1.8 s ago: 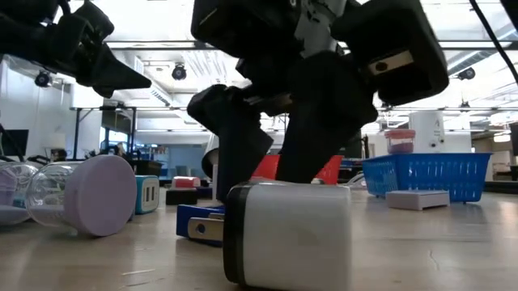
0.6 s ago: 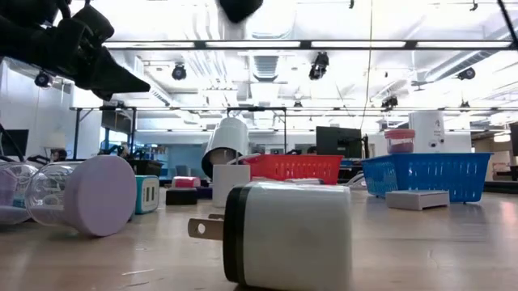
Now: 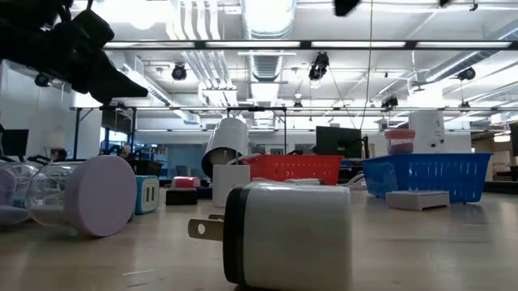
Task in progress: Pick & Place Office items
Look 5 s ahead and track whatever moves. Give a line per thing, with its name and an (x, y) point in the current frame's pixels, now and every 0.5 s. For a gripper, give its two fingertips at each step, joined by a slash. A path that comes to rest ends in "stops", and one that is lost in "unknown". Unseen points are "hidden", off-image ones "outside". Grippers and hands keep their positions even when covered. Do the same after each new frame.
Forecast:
flat blue box: hidden (345, 27) (366, 28) (379, 25) (379, 26) (366, 46) (333, 66) (301, 97) hidden hidden hidden
robot's left gripper: (147, 93)/(147, 93) (151, 62)/(151, 62) (152, 72)/(152, 72) (152, 54)/(152, 54) (154, 41)/(154, 41) (154, 38)/(154, 38) (155, 40)/(155, 40) (155, 44)/(155, 44) (155, 49)/(155, 49) stops
robot's right gripper: outside (348, 28)/(344, 38) (370, 30)/(366, 39) (386, 27)/(381, 35) (382, 32)/(377, 40) (369, 49)/(366, 56) (336, 67)/(335, 74) (307, 98)/(307, 102) (294, 144)/(293, 144) (293, 183)/(290, 181) (294, 154)/(289, 153)

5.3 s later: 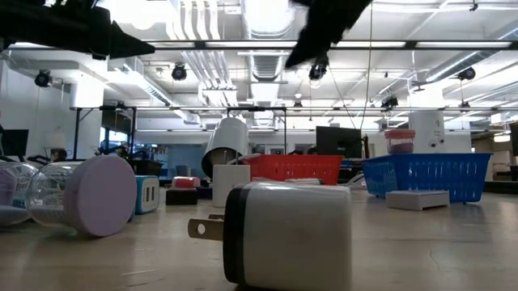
robot's left gripper: (155, 50)/(155, 49) (155, 49)/(155, 49) (155, 47)/(155, 47) (155, 47)/(155, 47) (158, 35)/(159, 35) (189, 62)/(189, 62) (195, 123)/(190, 125) (208, 141)/(191, 145) (202, 165)/(183, 169) (198, 179)/(178, 183) (198, 190)/(178, 195)
robot's right gripper: (290, 58)/(287, 64) (341, 3)/(341, 4) (369, 31)/(369, 31) (395, 19)/(395, 19) (396, 19)/(396, 19) (394, 25)/(394, 25) stops

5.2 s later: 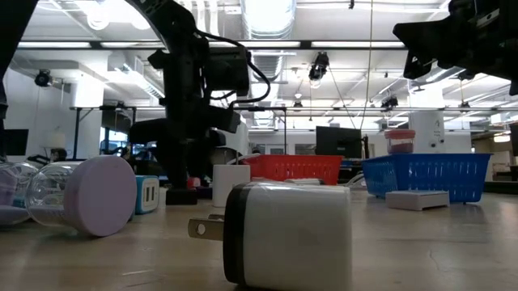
pink and white charger: (185, 184) (183, 171) (167, 115) (149, 48) (140, 65) (140, 84) (136, 93) (134, 107) (127, 141) (129, 163) hidden
robot's left gripper: (198, 190)/(182, 194) (189, 182)/(181, 183) (197, 79)/(191, 76) (157, 49)/(153, 44) (146, 66)/(144, 59) (146, 84)/(144, 79) (141, 94)/(142, 90) (140, 110)/(143, 108) (133, 144)/(133, 146) (134, 166)/(133, 169) (137, 178)/(137, 182)

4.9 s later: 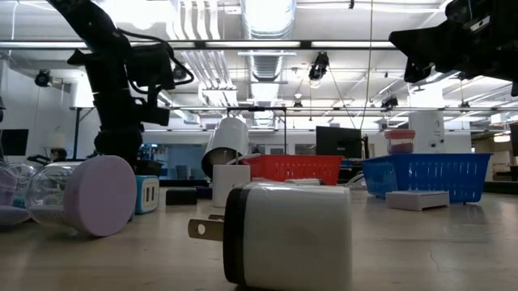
robot's left gripper: (137, 177)/(136, 180) (137, 179)/(137, 183) (144, 155)/(145, 161) (182, 76)/(182, 71) (175, 67)/(175, 64) (170, 65)/(170, 65) (165, 70)/(165, 70) stops
robot's right gripper: (389, 37)/(389, 37) (389, 37)/(389, 37) (389, 37)/(389, 37) (389, 37)/(389, 37) (386, 39)/(386, 39) (387, 39)/(386, 39) (387, 39)/(387, 39) (387, 38)/(387, 38) (386, 40)/(386, 40) (379, 46)/(379, 46) (348, 79)/(348, 79)

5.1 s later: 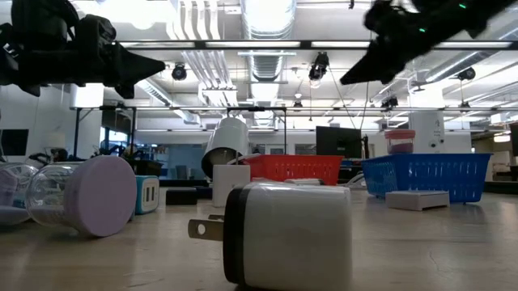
hourglass with gray-blue sand: hidden hidden hidden hidden hidden (304, 131) (291, 64) (314, 55) (321, 69) (307, 89) (285, 108)
robot's left gripper: (165, 67)/(165, 66) (165, 67)/(165, 66) (165, 68)/(165, 68) (166, 70)/(165, 70) (166, 70)/(165, 70) (166, 70)/(165, 70) (165, 71)/(165, 71) (165, 76)/(165, 75) (167, 92)/(167, 92) (186, 81)/(185, 80) (228, 75)/(224, 69)
robot's right gripper: (340, 83)/(340, 83) (323, 105)/(322, 106) (325, 143)/(314, 144) (326, 177)/(316, 179) (332, 188)/(325, 188) (321, 156)/(316, 156) (300, 76)/(296, 82) (319, 61)/(314, 69) (325, 92)/(326, 90) (312, 111)/(310, 109) (296, 138)/(293, 132)

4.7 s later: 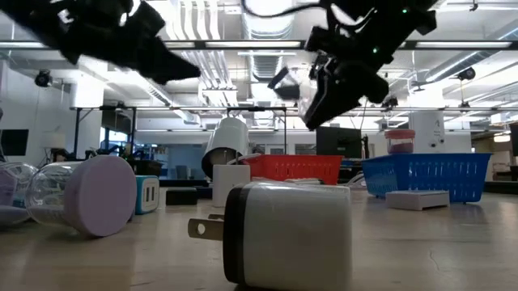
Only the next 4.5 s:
hourglass with gray-blue sand: (298, 99) (277, 114) (276, 112) (275, 112) (274, 112) (262, 102) (232, 76) (202, 49) (176, 38) (153, 37)
robot's left gripper: (203, 74)/(201, 71) (244, 76)/(236, 73) (259, 83)/(252, 83) (267, 93)/(258, 94) (267, 92)/(262, 92) (262, 98)/(258, 98) (253, 82)/(249, 81) (194, 42)/(188, 36) (152, 42)/(141, 34) (136, 36)/(121, 28)
robot's right gripper: (308, 126)/(305, 121) (292, 141)/(289, 136) (292, 137)/(289, 132) (290, 137)/(288, 131) (289, 135)/(287, 130) (287, 134)/(285, 127) (292, 117)/(291, 113) (308, 44)/(306, 49) (359, 14)/(354, 19) (383, 31)/(383, 31)

